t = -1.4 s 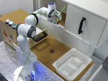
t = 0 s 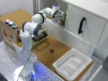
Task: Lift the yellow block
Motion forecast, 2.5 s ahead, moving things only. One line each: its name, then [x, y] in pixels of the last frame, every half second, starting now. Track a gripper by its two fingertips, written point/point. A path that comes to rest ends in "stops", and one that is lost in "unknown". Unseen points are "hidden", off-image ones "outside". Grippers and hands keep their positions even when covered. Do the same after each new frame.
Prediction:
robot gripper: [62, 23]/[57, 20] [62, 23]/[56, 20] [61, 23]/[56, 20] [59, 24]/[55, 21] [55, 28]/[54, 25] [51, 31]/[52, 29]

